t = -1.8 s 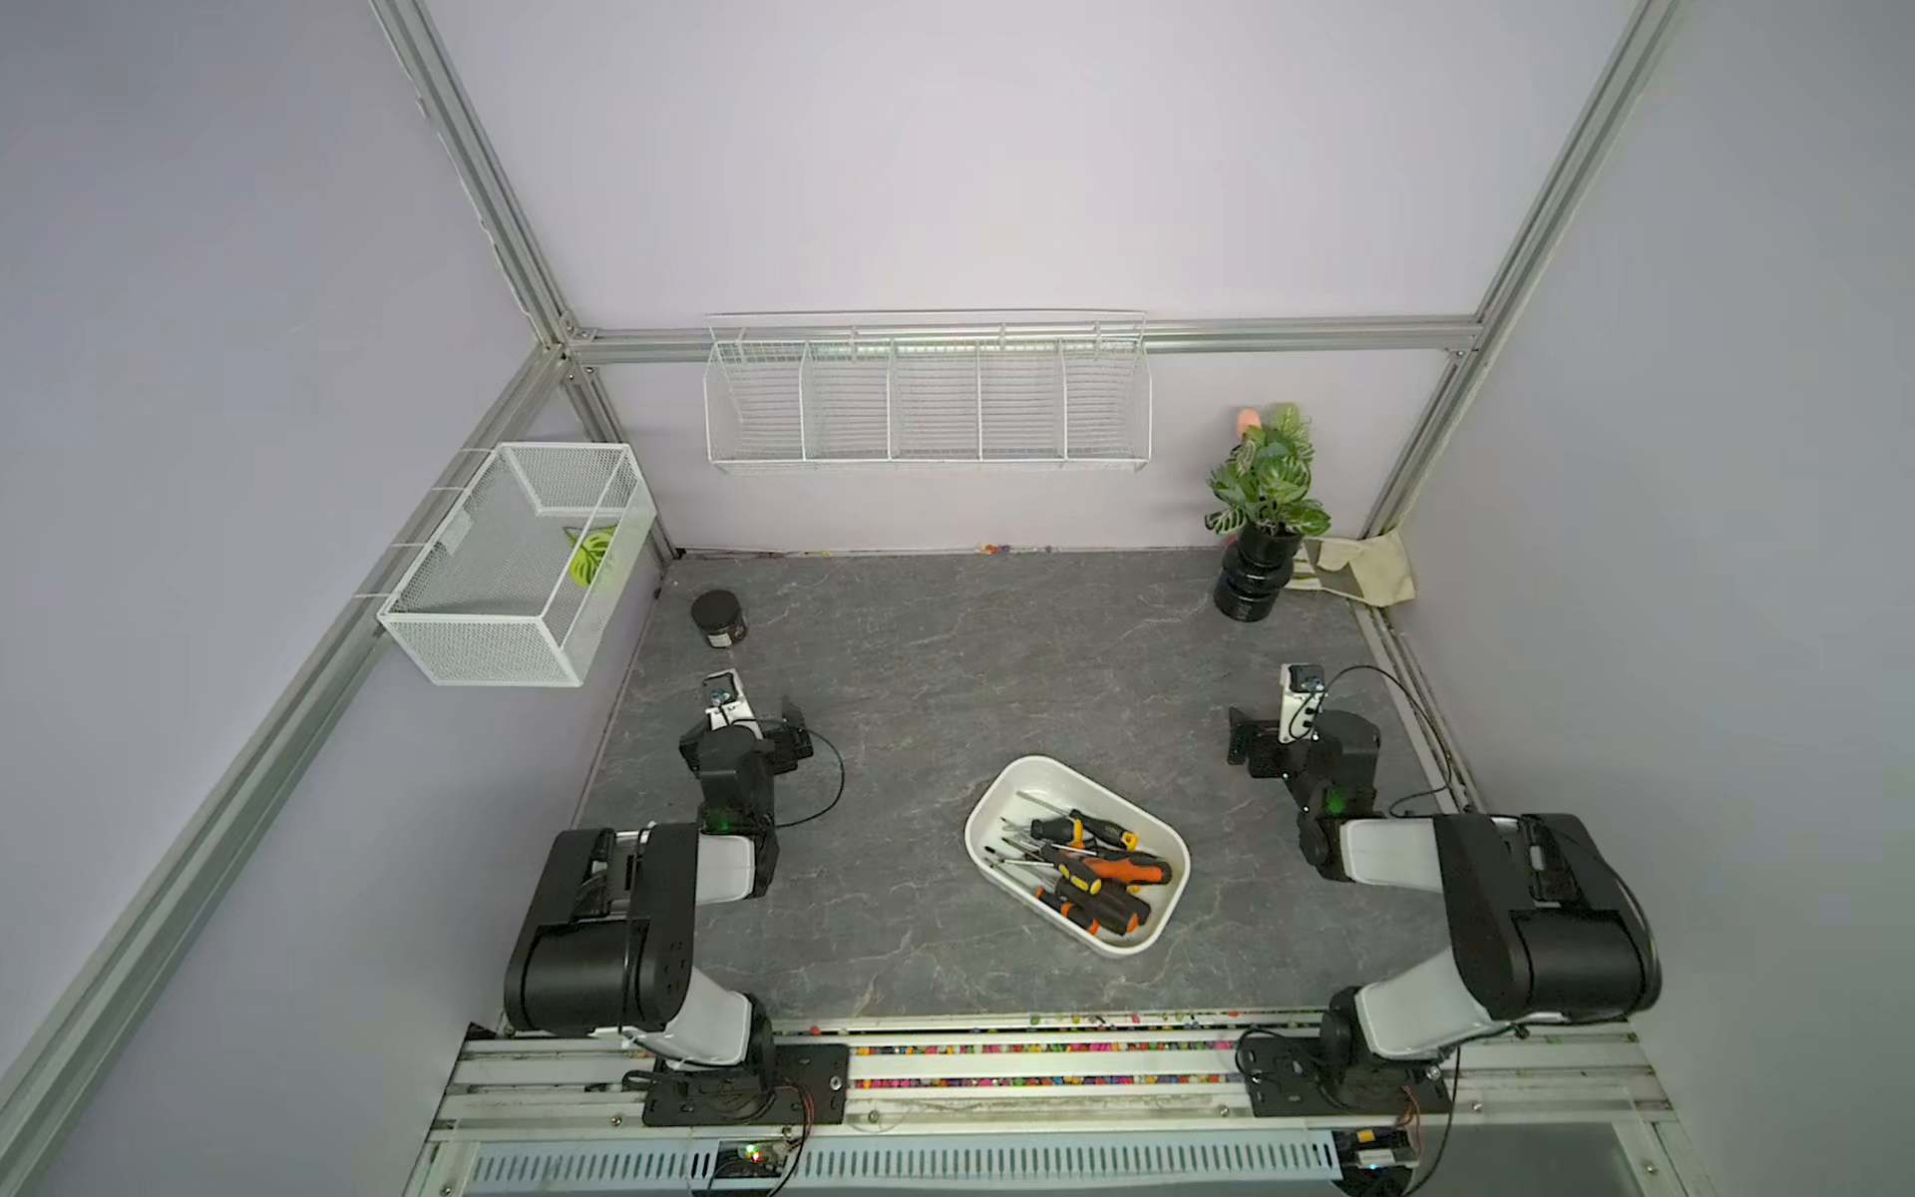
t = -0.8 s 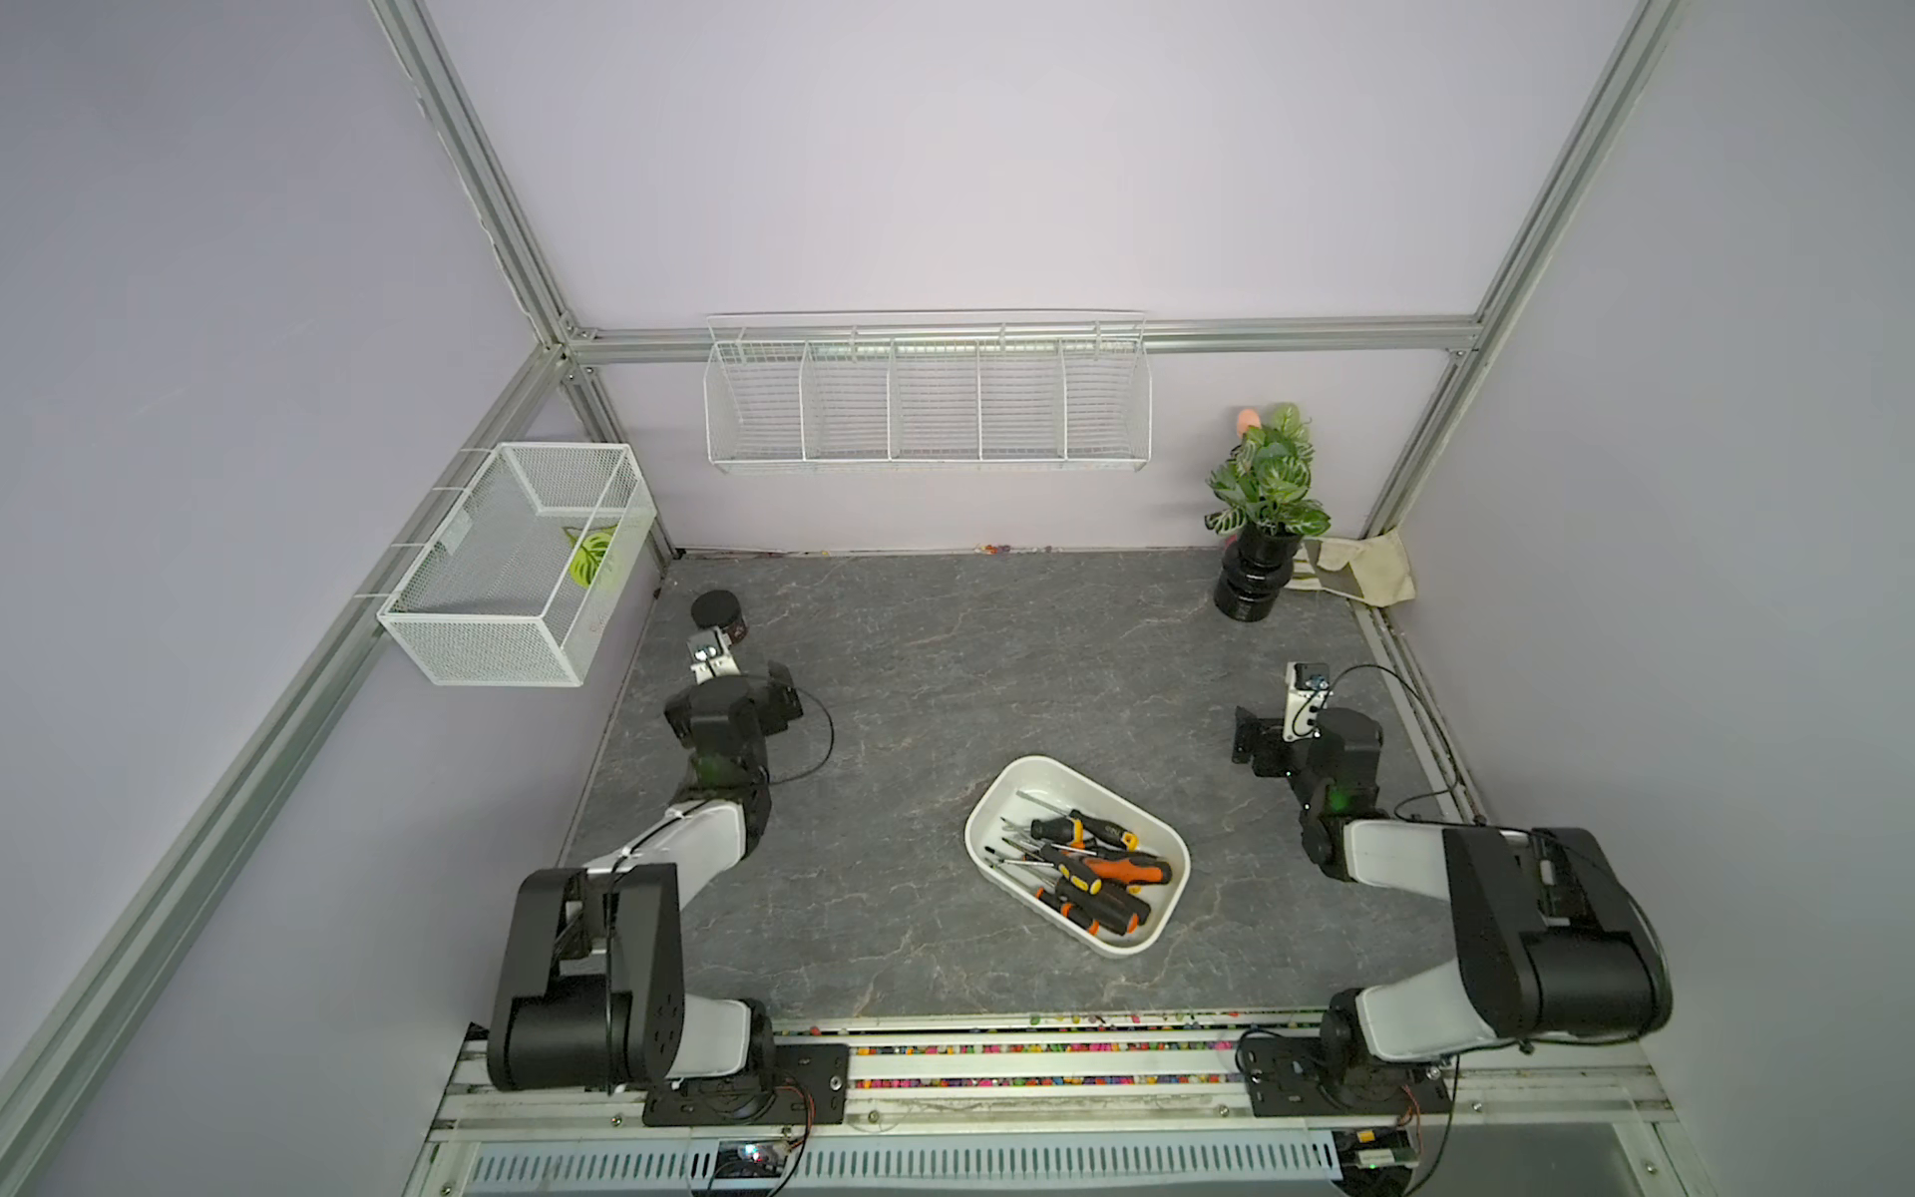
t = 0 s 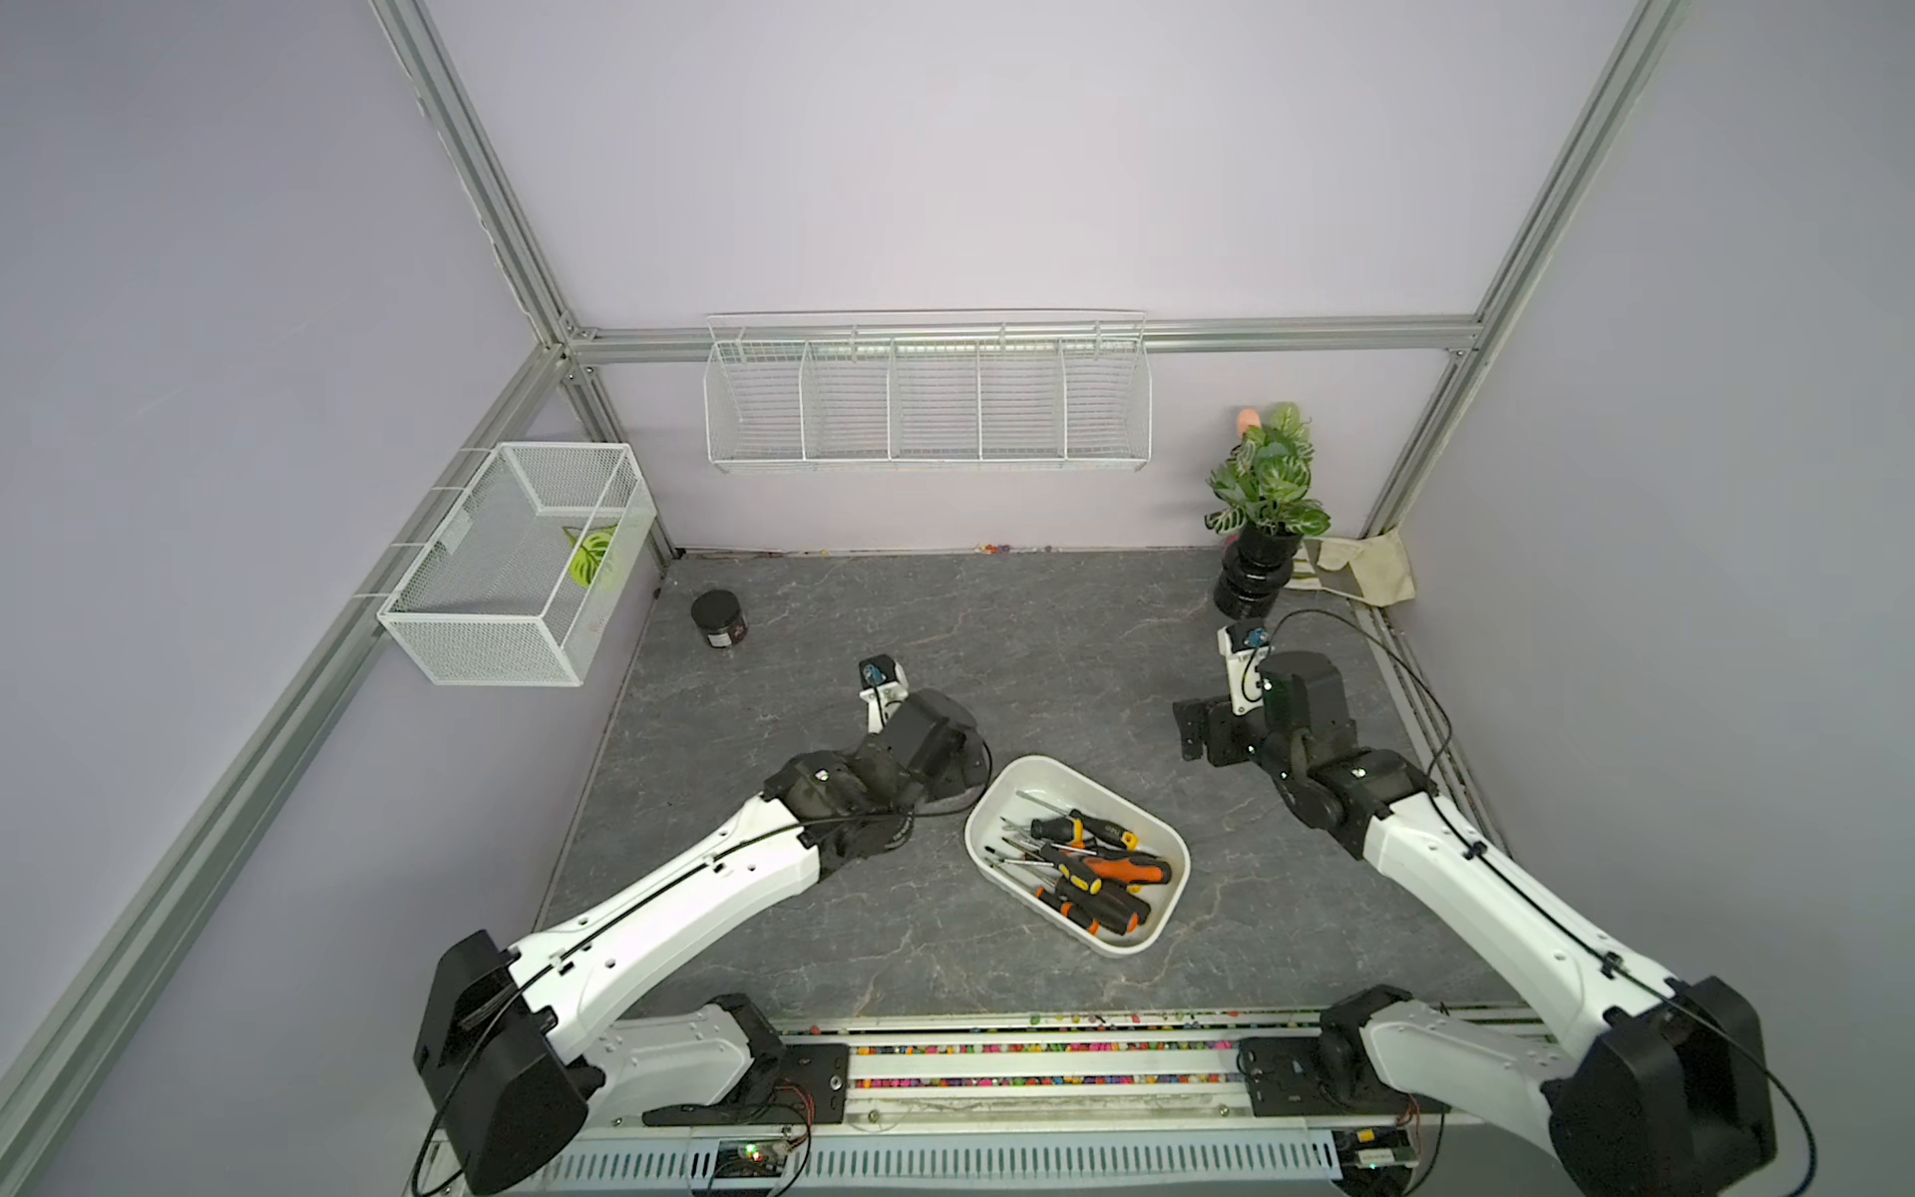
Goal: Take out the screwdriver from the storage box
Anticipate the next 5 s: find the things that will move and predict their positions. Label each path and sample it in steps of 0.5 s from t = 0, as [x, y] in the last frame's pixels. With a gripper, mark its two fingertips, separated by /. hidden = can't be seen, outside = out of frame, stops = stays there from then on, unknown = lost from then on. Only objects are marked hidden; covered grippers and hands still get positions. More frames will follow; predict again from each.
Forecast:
white storage box: [1077, 856] [1077, 856] [1077, 856] [1077, 856] [1056, 820] [1045, 785] [1053, 772] [1053, 772] [1052, 769] [1051, 765] [1034, 758]
slim black screwdriver with yellow cap: [1083, 877] [1083, 877] [1083, 877] [1083, 877] [1059, 843] [1046, 809] [1053, 795] [1053, 794] [1060, 786] [1072, 774] [1104, 771]
long orange screwdriver: [1101, 865] [1101, 865] [1101, 865] [1101, 865] [1077, 834] [1059, 802] [1069, 794] [1071, 798] [1066, 796] [1057, 792] [1039, 790]
stubby black and yellow screwdriver: [1050, 829] [1050, 829] [1050, 829] [1050, 829] [1031, 795] [1029, 756] [1035, 745] [1035, 745] [1035, 742] stops
medium black and yellow screwdriver: [1086, 823] [1086, 823] [1086, 823] [1086, 823] [1062, 789] [1064, 757] [1071, 748] hidden hidden [1068, 739] [1065, 746]
robot's left gripper: [885, 760]/[965, 737] [912, 845]/[976, 808] [936, 863]/[987, 829] [963, 854]/[978, 844] [942, 817]/[947, 814] [946, 739]/[951, 739] [959, 719]/[963, 719] [962, 719]/[967, 719] [960, 720]/[965, 720] [960, 715]/[965, 715] [936, 692]/[941, 692]
robot's right gripper: [1175, 708]/[1249, 694] [1153, 751]/[1223, 727] [1148, 757]/[1216, 732] [1151, 755]/[1219, 731] [1150, 765]/[1213, 738] [1095, 820]/[1145, 778] [1034, 814]/[1070, 788] [1023, 804]/[1048, 787] [1028, 793]/[1042, 784] [1045, 787]/[1060, 779] [1090, 780]/[1107, 775]

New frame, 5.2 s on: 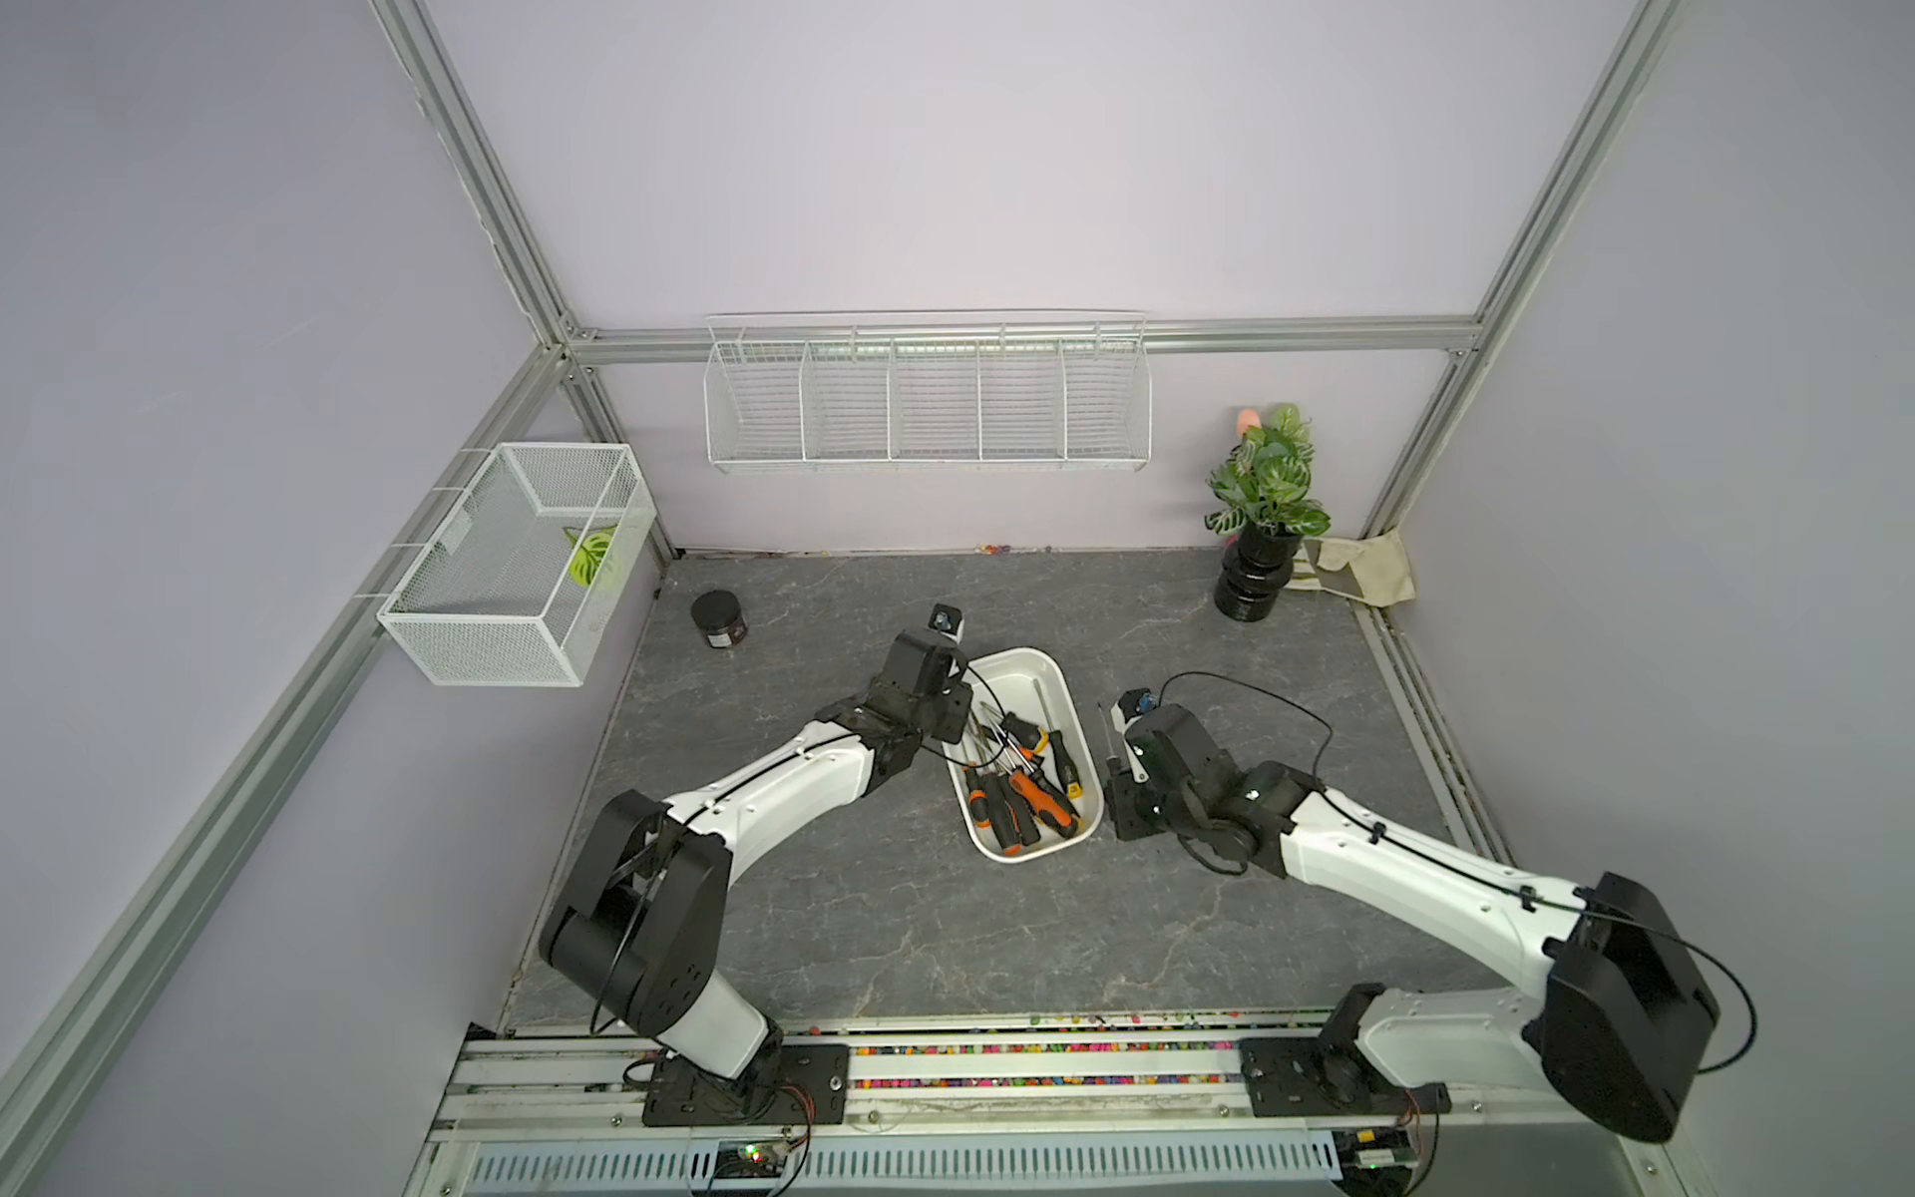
robot's right gripper: [1107, 794]/[1125, 790] [1128, 808]/[1146, 807] [1132, 815]/[1149, 816] [1119, 815]/[1136, 815] [1119, 815]/[1136, 815] [1116, 816]/[1141, 816] [1119, 800]/[1154, 800] [1059, 800]/[1092, 785] [1036, 831]/[1066, 810] [1028, 831]/[1052, 813] [1030, 827]/[1049, 812]

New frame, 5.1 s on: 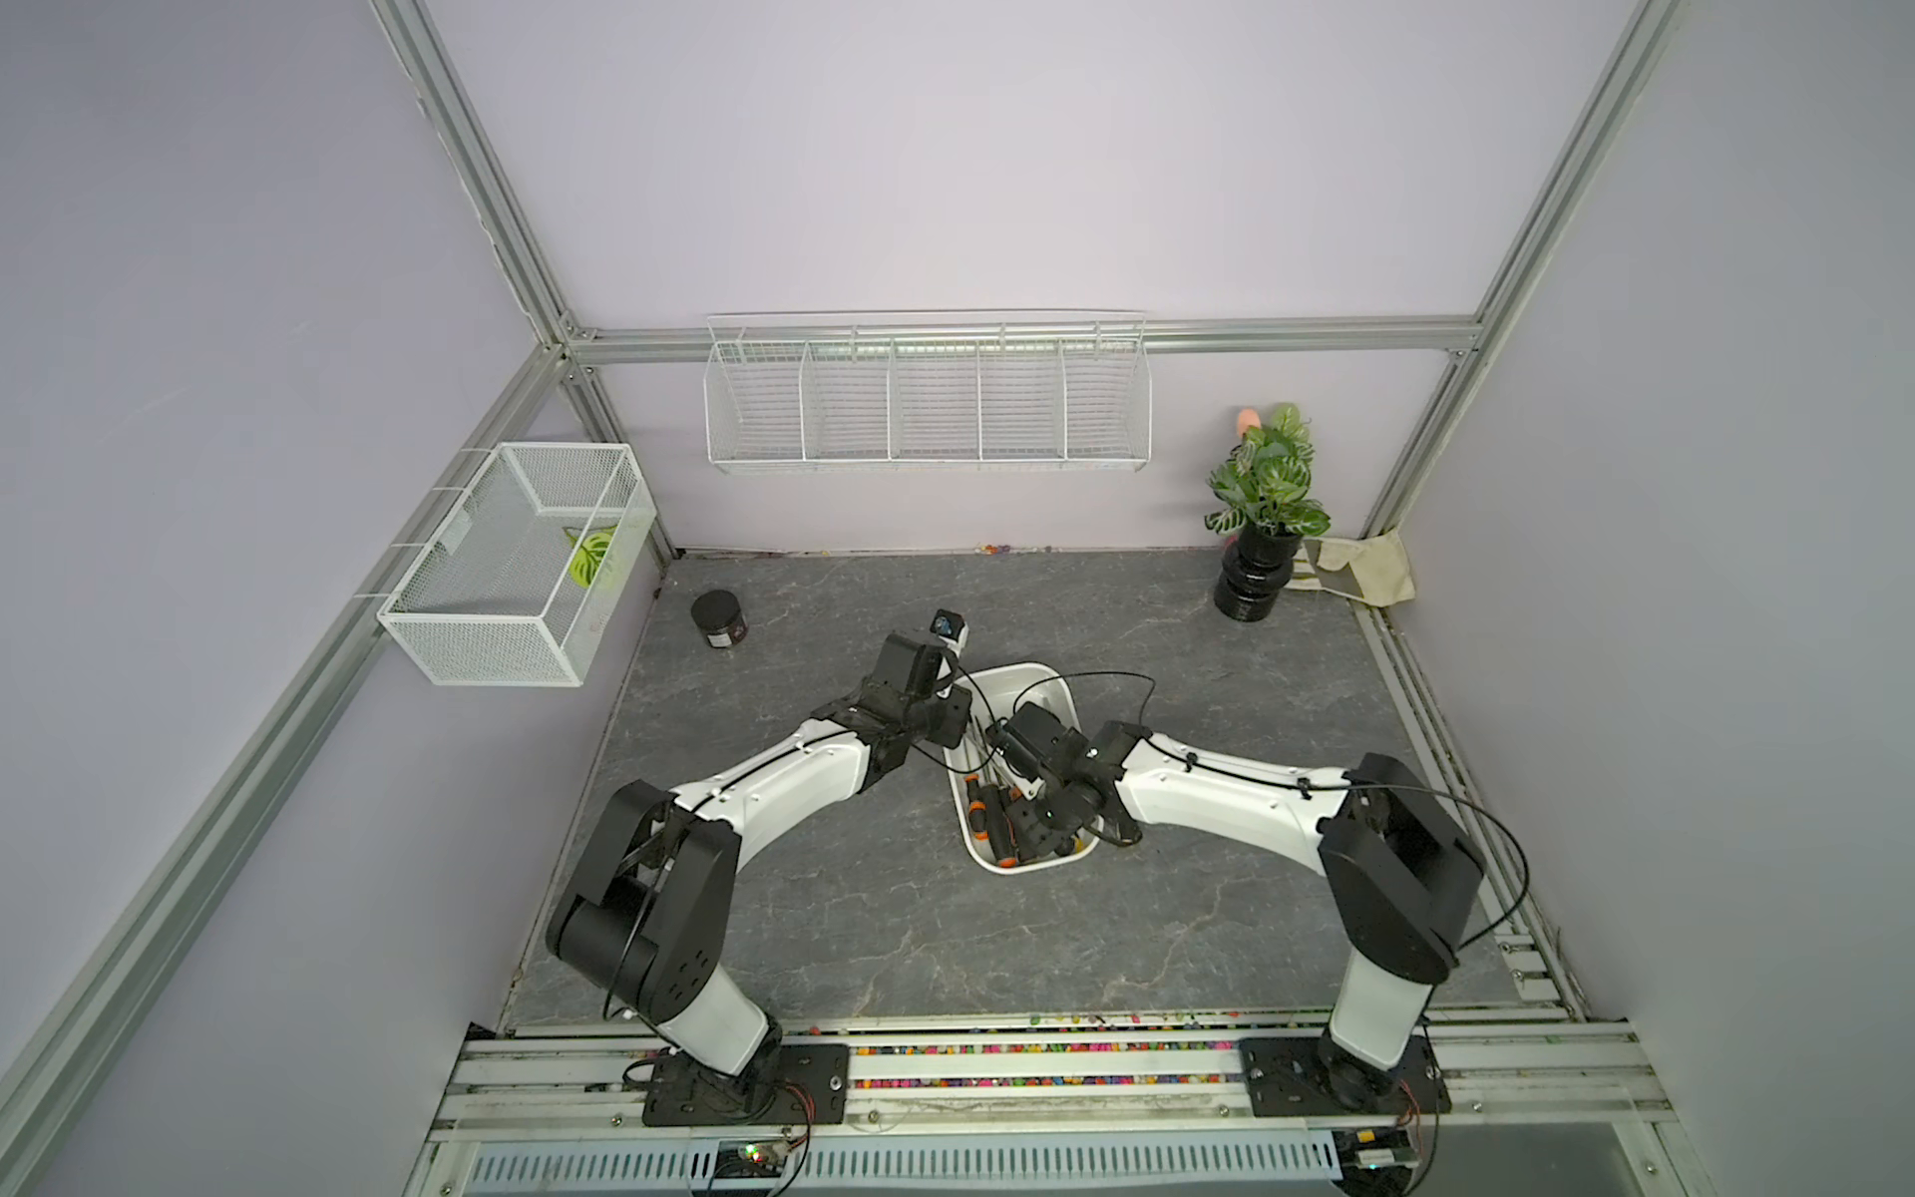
long orange screwdriver: [1029, 802] [1030, 799] [1035, 791] [1058, 780] [1127, 766] [1153, 781] stops
robot's right gripper: [1030, 827]/[1049, 812] [1031, 825]/[1048, 812] [1032, 818]/[1049, 805] [1058, 813]/[1077, 802] [1130, 803]/[1150, 797] [1149, 810]/[1169, 810] [1145, 804]/[1165, 805] [1143, 810]/[1163, 813] [1144, 809]/[1163, 812] [1141, 808]/[1170, 812] [1143, 788]/[1174, 791]

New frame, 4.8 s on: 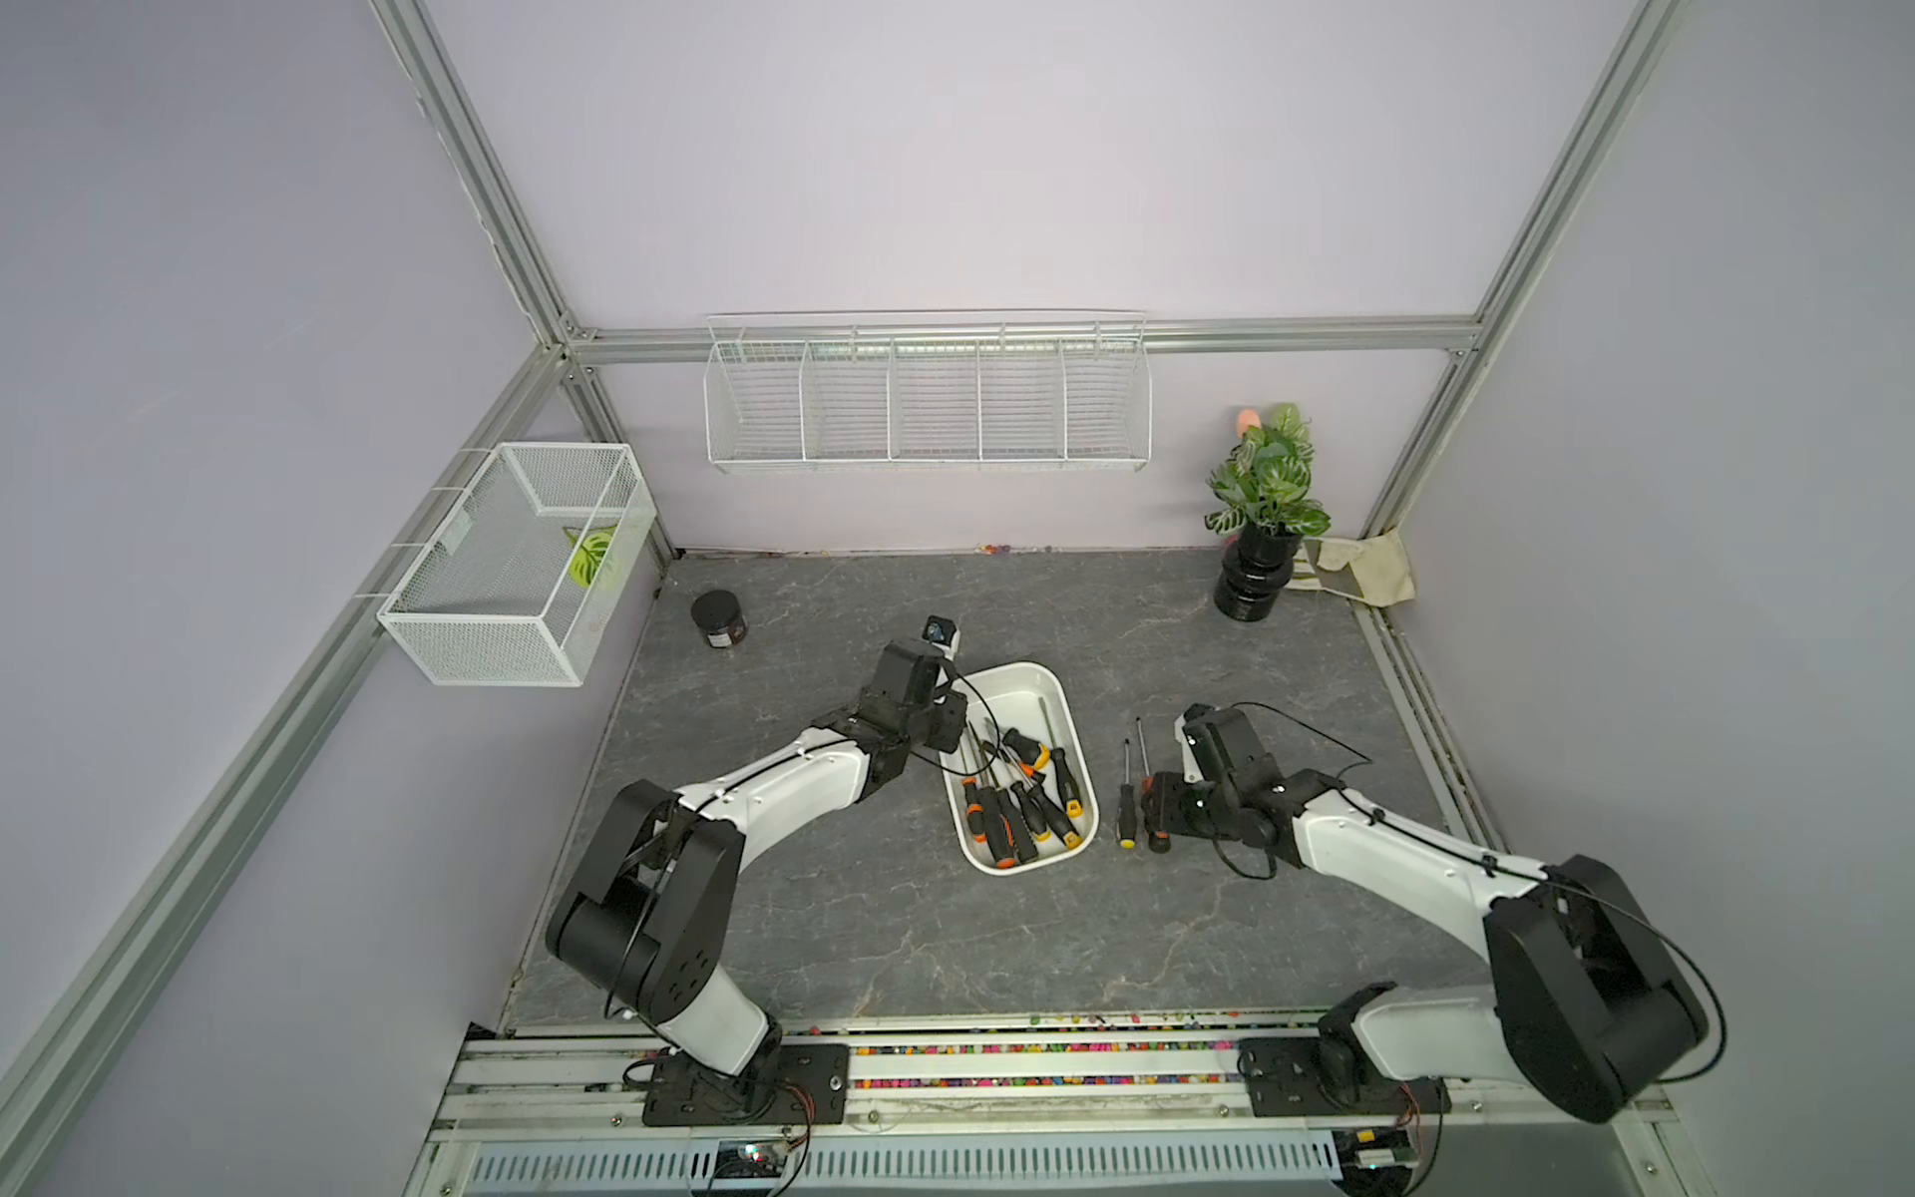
stubby black and yellow screwdriver: [1020, 745] [1020, 745] [1020, 745] [1020, 745] [1020, 745] [1020, 745] [1020, 745] [1029, 732] [1063, 736] [1156, 776] [1189, 794]
robot's right gripper: [1143, 803]/[1174, 808] [1099, 781]/[1130, 774] [1020, 776]/[1046, 758] [1016, 772]/[1042, 753] [1017, 761]/[1041, 742] [1019, 761]/[1040, 741] [1022, 758]/[1039, 742] [1024, 754]/[1041, 738] [1053, 757]/[1072, 744] [1167, 798]/[1191, 791] [1189, 806]/[1213, 806]

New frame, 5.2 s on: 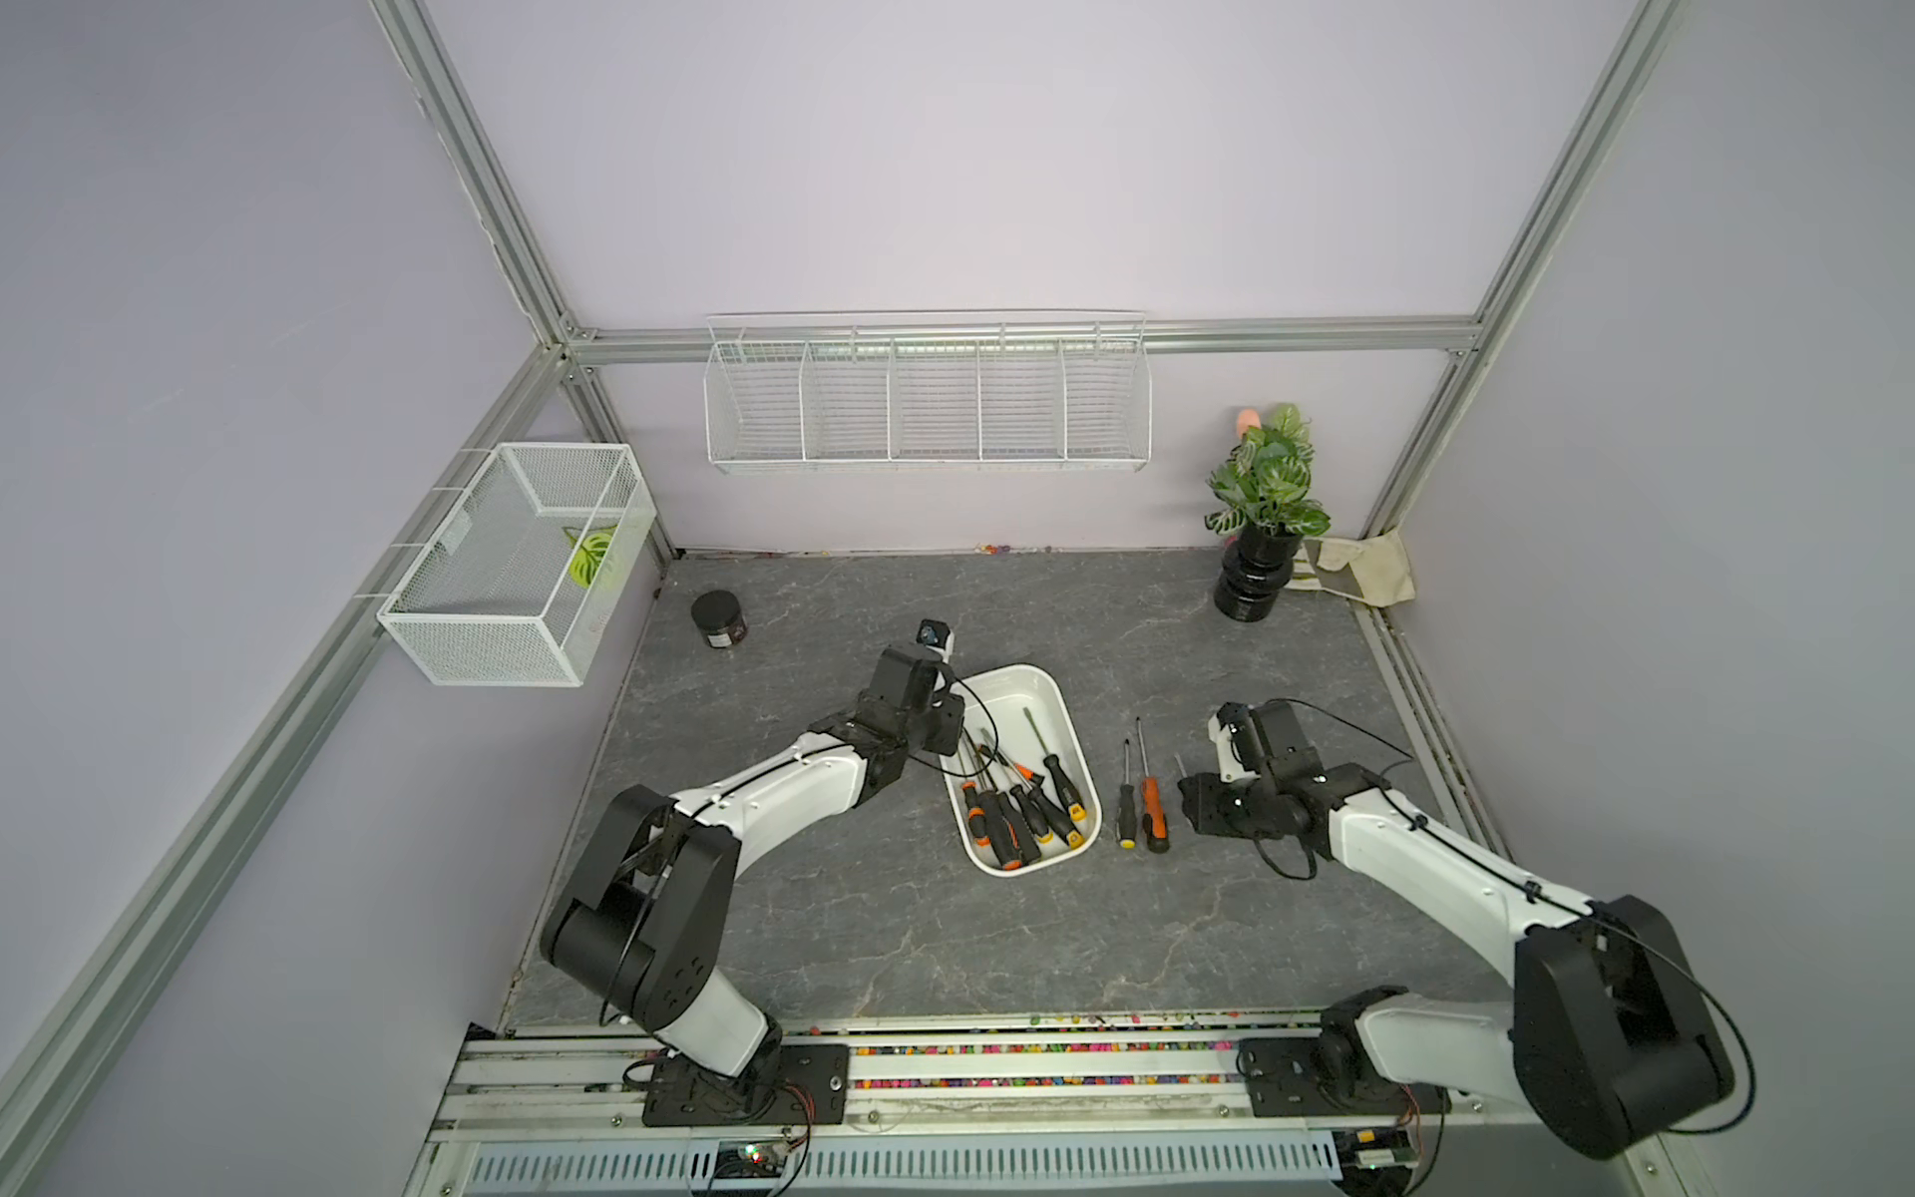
robot's right gripper: [1185, 808]/[1208, 810] [1177, 812]/[1199, 816] [1173, 814]/[1194, 819] [1172, 811]/[1193, 817] [1169, 812]/[1197, 820] [1170, 807]/[1201, 816] [1110, 765]/[1141, 760] [1047, 789]/[1072, 776] stops

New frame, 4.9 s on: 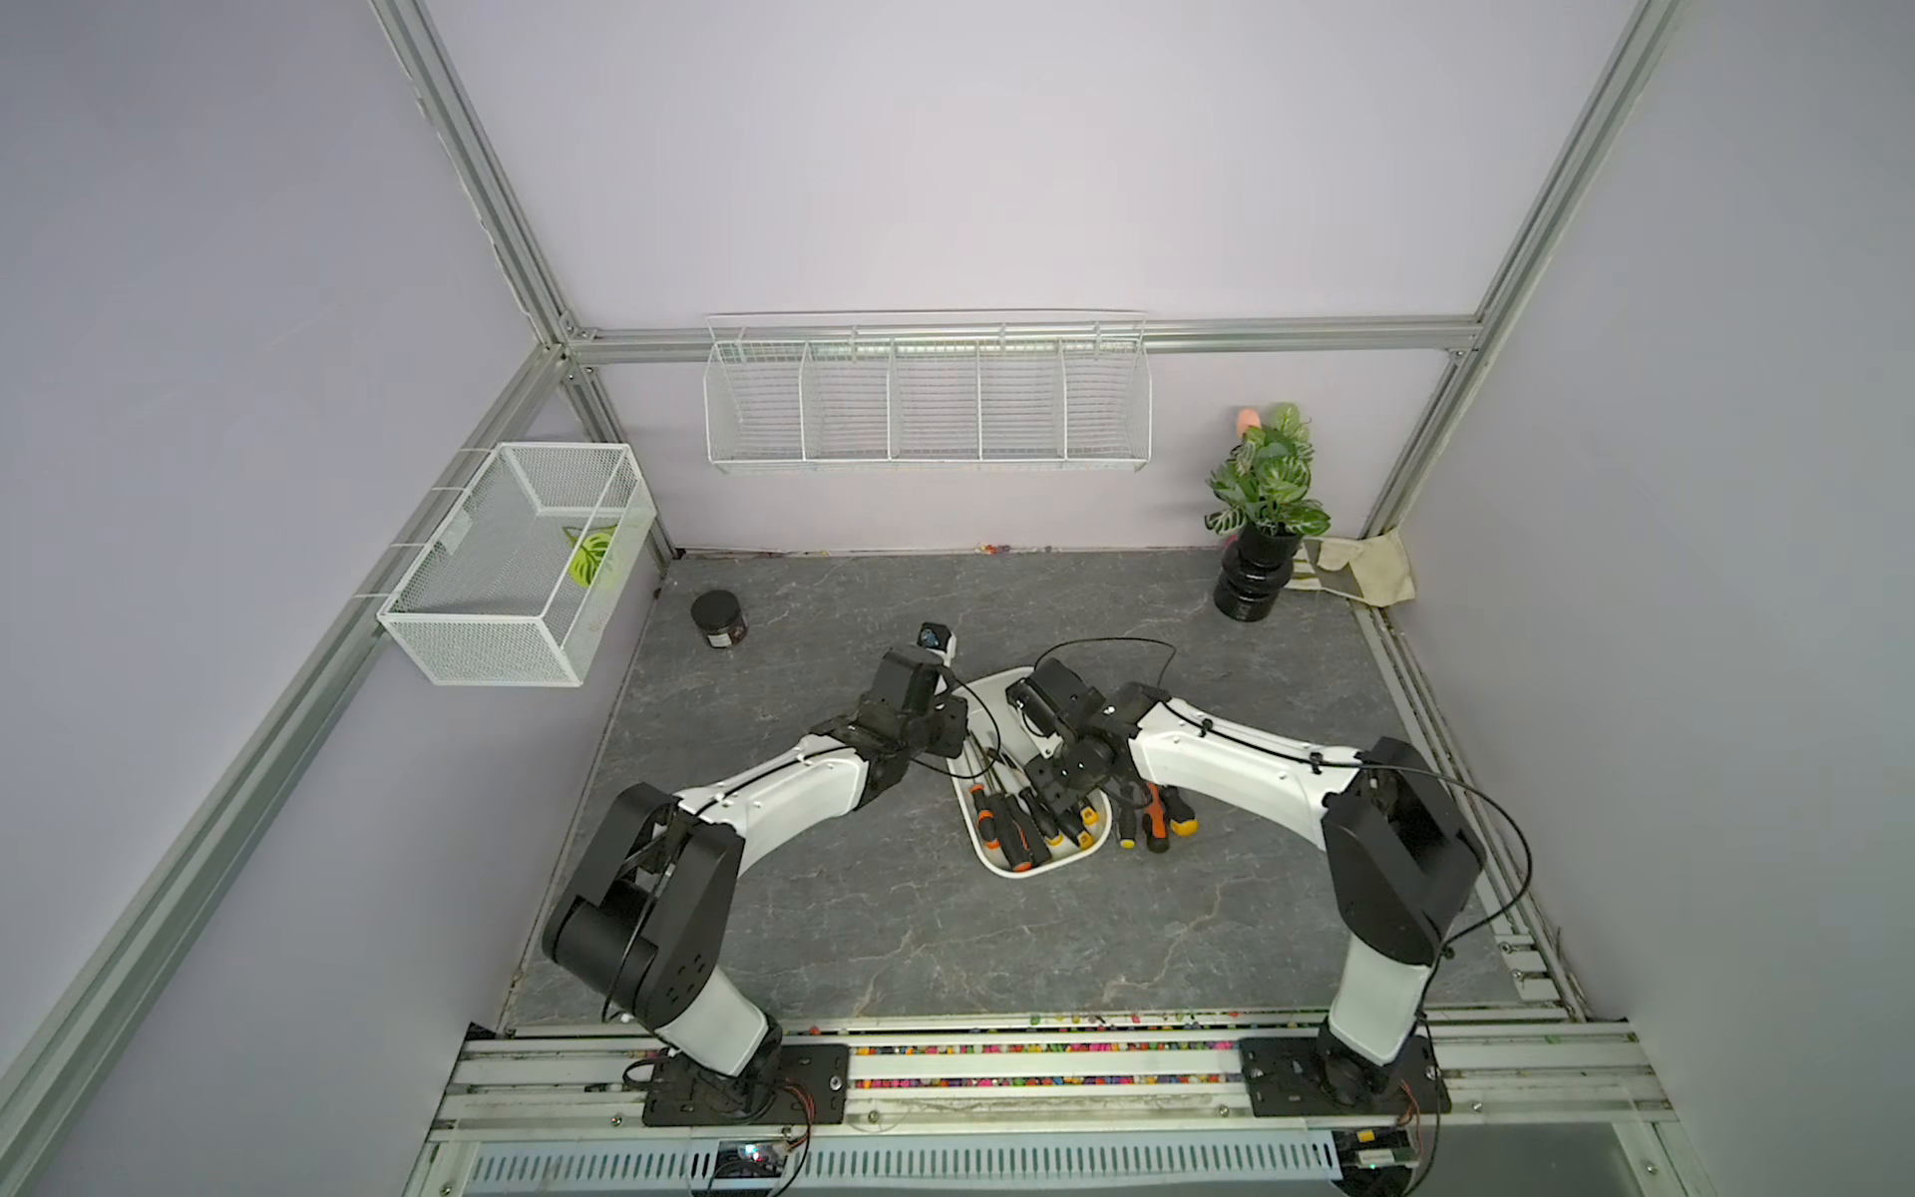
medium black and yellow screwdriver: [1065, 772] [1068, 772] [1068, 772] [1068, 772] [1068, 758] [1077, 731] [1167, 742] [1204, 772] [1210, 782] stops
robot's right gripper: [1047, 787]/[1068, 772] [1055, 794]/[1075, 777] [1053, 785]/[1068, 773] [1058, 785]/[1068, 777] [1061, 773]/[1072, 767] [1064, 741]/[1075, 737] [1158, 754]/[1170, 751] [1201, 778]/[1213, 776] [1206, 798]/[1217, 797] stops

